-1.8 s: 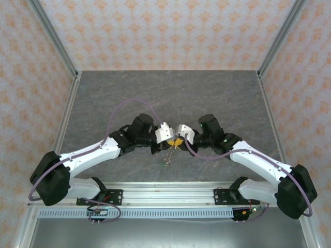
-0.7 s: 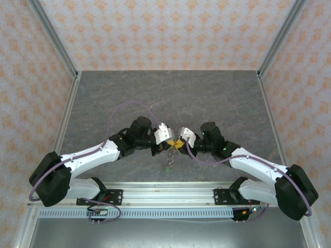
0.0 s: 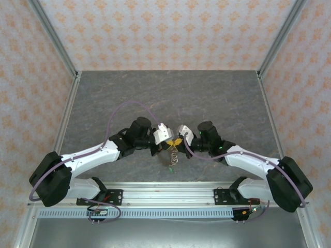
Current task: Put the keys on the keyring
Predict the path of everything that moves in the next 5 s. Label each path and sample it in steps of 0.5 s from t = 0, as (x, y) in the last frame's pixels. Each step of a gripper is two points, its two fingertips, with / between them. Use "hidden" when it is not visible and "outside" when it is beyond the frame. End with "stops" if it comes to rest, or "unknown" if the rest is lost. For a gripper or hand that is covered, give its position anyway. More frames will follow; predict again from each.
metal keyring plate with small rings: (168, 154) (170, 153) (175, 153) (175, 154) (175, 156) (177, 158) (172, 161) (170, 159) stops
key with green tag: (171, 169) (171, 171) (177, 167) (176, 169) (175, 171) (175, 174) (168, 175) (164, 176) stops
second key with green tag: hidden hidden (175, 144) (176, 146) (177, 148) (184, 149) (186, 157) (187, 157) (186, 157) stops
robot's left gripper: (173, 143)/(173, 143) (172, 143)/(172, 143) (172, 144)/(172, 144) (172, 144)/(172, 144) (174, 146)/(174, 146) (180, 148)/(180, 148) (183, 154)/(183, 154) (181, 150)/(182, 153) (147, 126)/(159, 133) (125, 140)/(141, 137) (135, 154)/(151, 151)
robot's right gripper: (174, 145)/(174, 145) (173, 144)/(173, 144) (176, 141)/(176, 141) (176, 139)/(176, 139) (176, 146)/(177, 144) (188, 138)/(191, 135) (207, 128)/(212, 128) (199, 134)/(204, 135) (183, 142)/(189, 143) (182, 147)/(189, 148) (183, 152)/(189, 153)

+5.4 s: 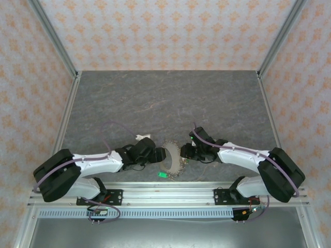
metal keyring plate with small rings: (170, 159) (171, 158) (171, 156) (171, 147) (171, 137) (169, 133) (166, 130) (163, 123) stops
key with green tag: (164, 176) (165, 176) (165, 174) (164, 166) (163, 158) (160, 154) (156, 151) (154, 145) hidden (145, 139) hidden
second key with green tag: (185, 160) (185, 161) (184, 161) hidden hidden hidden (177, 140) hidden hidden (165, 132) (165, 133)
robot's left gripper: (151, 155)/(163, 153) (153, 155)/(161, 153) (158, 153)/(164, 152) (155, 149)/(166, 147) (155, 140)/(164, 136) (161, 134)/(164, 133) (160, 130)/(160, 130) (157, 120)/(157, 120) stops
robot's right gripper: (182, 153)/(188, 154) (179, 153)/(183, 154) (177, 154)/(180, 155) (182, 151)/(183, 151) (182, 137)/(182, 137) (180, 134)/(180, 134) (183, 130)/(185, 131) (186, 126)/(190, 124) (165, 147)/(167, 143) (158, 141)/(161, 137) (160, 137)/(164, 133)

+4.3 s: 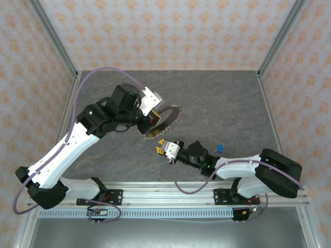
robot's right gripper: (157, 146)/(159, 142) (160, 138)/(162, 134) (162, 137)/(165, 133) (166, 141)/(168, 136) (165, 142)/(167, 139) (162, 144)/(163, 140) (159, 142)/(161, 138) (160, 139)/(162, 135) (158, 138)/(160, 134) (158, 137)/(160, 134) (158, 135)/(159, 133)

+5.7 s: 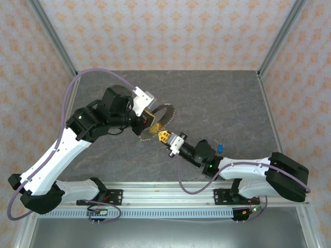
metal keyring plate with small rings: (158, 121) (157, 122) (157, 126) (155, 133) (160, 142) (167, 153) (167, 156) (167, 159) (167, 159) (168, 155) (168, 154)
key with green tag: (141, 141) (144, 143) (143, 144) (145, 150) (149, 156) (157, 160) hidden hidden (162, 168) (160, 160) (159, 159)
second key with green tag: hidden hidden hidden hidden hidden (173, 152) hidden hidden (178, 162) hidden hidden
robot's left gripper: (154, 118)/(154, 118) (152, 119)/(153, 120) (150, 126)/(153, 127) (147, 133)/(152, 132) (145, 142)/(152, 140) (144, 146)/(151, 144) (130, 135)/(140, 134) (127, 136)/(136, 135) (138, 137)/(144, 138) (140, 135)/(147, 136) (139, 134)/(146, 134)
robot's right gripper: (160, 133)/(160, 133) (162, 133)/(162, 133) (164, 138)/(164, 138) (166, 140)/(166, 140) (168, 143)/(168, 143) (173, 143)/(173, 143) (167, 150)/(167, 150) (162, 158)/(162, 158) (172, 157)/(172, 157) (178, 141)/(178, 141) (172, 156)/(172, 156)

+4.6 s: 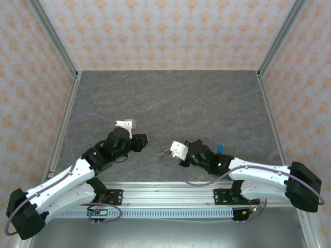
metal keyring plate with small rings: (168, 154) (168, 154) (170, 158) (169, 159) (170, 159) (170, 160) (171, 161) stops
key with green tag: (159, 159) (159, 160) (165, 169) (165, 177) (164, 174) (165, 173) (170, 177) (172, 175) stops
robot's left gripper: (140, 136)/(146, 136) (140, 132)/(148, 134) (153, 133)/(160, 140) (167, 137)/(169, 143) (168, 146)/(169, 151) (170, 150)/(171, 154) (172, 151)/(172, 152) stops
robot's right gripper: (174, 148)/(174, 148) (172, 157)/(172, 157) (178, 150)/(178, 150) (173, 148)/(173, 148) (173, 150)/(173, 150) stops

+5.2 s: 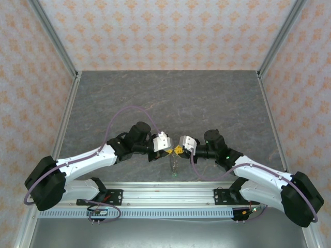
metal keyring plate with small rings: (174, 160) (170, 158) (164, 158) (165, 158) (166, 157) stops
key with green tag: (174, 174) (171, 169) (164, 173) (167, 172) (170, 169) (171, 168) stops
robot's left gripper: (172, 151)/(172, 151) (168, 147)/(168, 147) (162, 148)/(162, 148) stops
robot's right gripper: (175, 150)/(175, 150) (190, 133)/(195, 130) (218, 132)/(223, 134) (221, 141)/(226, 143) (220, 146)/(225, 149) (221, 142)/(226, 146) (220, 143)/(224, 145) stops

